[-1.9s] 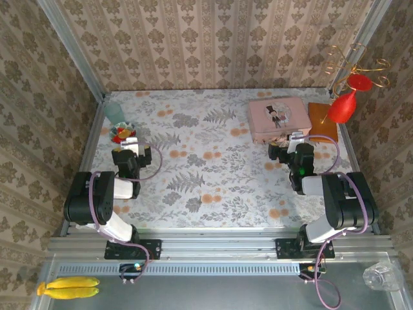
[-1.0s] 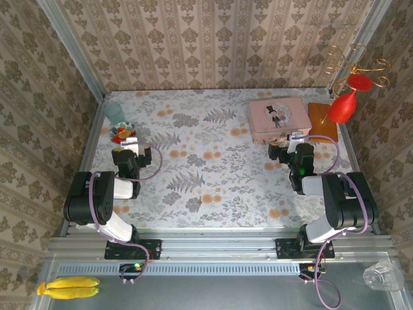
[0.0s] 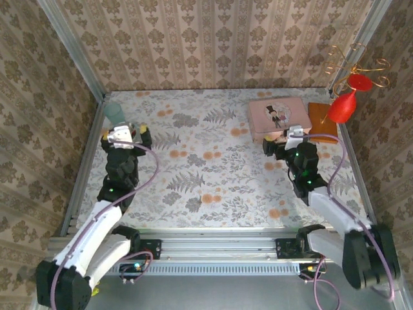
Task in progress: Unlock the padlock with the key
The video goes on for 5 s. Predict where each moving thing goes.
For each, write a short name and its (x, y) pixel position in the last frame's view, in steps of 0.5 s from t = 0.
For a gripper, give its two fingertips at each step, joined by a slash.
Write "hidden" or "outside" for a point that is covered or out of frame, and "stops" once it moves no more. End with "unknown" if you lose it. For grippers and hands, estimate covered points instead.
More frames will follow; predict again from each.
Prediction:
robot's left gripper: (113, 131)/(141, 126) (115, 155)/(136, 147) (157, 163)/(178, 164) (155, 167)/(177, 170) (137, 167)/(162, 166) (136, 168)/(161, 167) (136, 168)/(160, 166) (136, 169)/(160, 167) (139, 170)/(163, 170) (147, 169)/(170, 170) (161, 166)/(181, 172)
robot's right gripper: (269, 136)/(293, 133) (284, 132)/(305, 137) (261, 153)/(281, 157) (224, 182)/(245, 183) (200, 195)/(217, 194) (199, 200)/(209, 199) (197, 203)/(205, 202) (200, 204)/(205, 203) (200, 203)/(201, 203) (207, 197)/(207, 197) (204, 177)/(204, 177)

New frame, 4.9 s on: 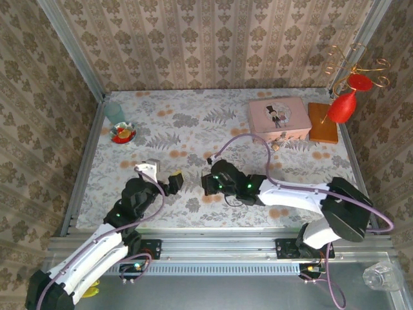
small key: hidden (202, 173) (197, 174) (191, 175) (192, 174) (192, 166) (192, 152) (203, 150) (213, 148) (219, 149) (221, 150)
robot's left gripper: (159, 166)/(180, 170) (174, 165)/(188, 172) (184, 169)/(192, 174) (190, 171)/(194, 174) (194, 174)/(196, 175) (192, 168)/(192, 168) (190, 151)/(190, 151) (210, 144)/(210, 144) (215, 145)/(215, 145) (218, 148)/(218, 148) (220, 150)/(220, 150)
robot's right gripper: (204, 180)/(204, 180) (204, 178)/(205, 178) (197, 184)/(198, 184) (195, 184)/(196, 184) (195, 182)/(196, 182) (195, 180)/(201, 177) (214, 160)/(221, 161) (214, 154)/(218, 158) (216, 155)/(218, 159) (222, 151)/(223, 154) (223, 153)/(223, 154)

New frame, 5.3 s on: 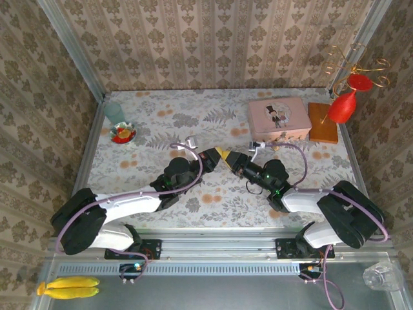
pink tin box: (279, 120) (279, 120) (279, 120) (279, 120) (279, 120) (279, 118) (274, 117) (252, 125) (227, 142) (232, 146) (236, 150)
small key: (222, 150) (228, 150) (241, 150) (283, 154) (307, 166) (306, 167) (305, 168) hidden hidden hidden hidden
robot's left gripper: (221, 149)/(221, 149) (222, 148)/(222, 148) (216, 146)/(223, 143) (239, 144)/(252, 142) (267, 147)/(279, 151) (270, 143)/(281, 147) (268, 140)/(274, 142) (230, 143)/(235, 144) (201, 164)/(207, 164) (217, 178)/(221, 179) (222, 183)/(228, 184)
robot's right gripper: (222, 154)/(222, 156) (223, 153)/(223, 154) (244, 149)/(244, 150) (287, 159)/(288, 159) (309, 170)/(309, 170) (309, 172)/(309, 172) (307, 172)/(307, 173) (291, 171)/(291, 171) (268, 172)/(268, 172) (258, 173)/(258, 174) (258, 173)/(258, 173)

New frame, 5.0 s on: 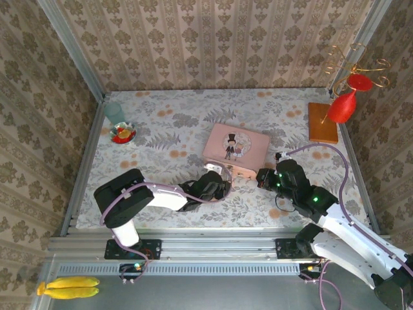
pink tin box: (236, 150) (236, 150) (236, 150) (232, 149) (226, 147) (225, 146) stops
small brass padlock: hidden (226, 179) hidden hidden hidden hidden (229, 172) stops
small key: hidden hidden hidden hidden hidden (244, 172) (241, 182) (239, 181) (236, 179) stops
robot's left gripper: (221, 183)/(228, 184) (223, 181)/(232, 183) (226, 178)/(232, 179) (229, 178)/(231, 178) (228, 176)/(230, 176) (231, 175)/(233, 175) (228, 171)/(229, 170) (228, 172)/(229, 171) (228, 170)/(229, 169) stops
robot's right gripper: (258, 173)/(258, 173) (253, 177)/(253, 177) (250, 185)/(251, 185) (253, 173)/(253, 173) (253, 163)/(253, 163) (247, 175)/(247, 175) (244, 184)/(244, 184) (239, 185)/(240, 185) (238, 181)/(238, 181) stops

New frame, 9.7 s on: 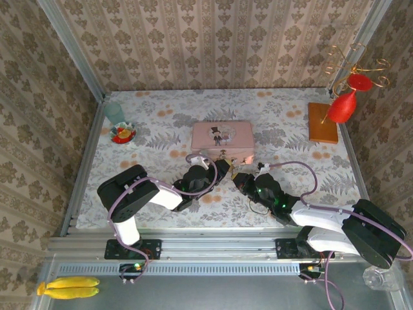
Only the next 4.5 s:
small brass padlock: (231, 166) (231, 166) (230, 165) (230, 166) (229, 167) (226, 168) (225, 173) (223, 178) (223, 181) hidden
small key: (232, 172) (233, 170) (234, 169) (233, 168) (231, 169) (228, 170) (226, 175) (224, 182) (224, 184) hidden
robot's left gripper: (230, 163)/(231, 162) (230, 163)/(231, 162) (229, 162)/(230, 161) (230, 163)/(231, 162) (231, 163)/(232, 162) (226, 164)/(226, 163) (221, 171)/(222, 170) stops
robot's right gripper: (234, 176)/(234, 176) (236, 175)/(236, 175) (236, 173)/(236, 173) (236, 170)/(236, 170) (236, 169)/(236, 170) (231, 169)/(232, 171) (236, 164)/(243, 168) (227, 188)/(235, 180) (224, 194)/(233, 184) (218, 184)/(225, 177)

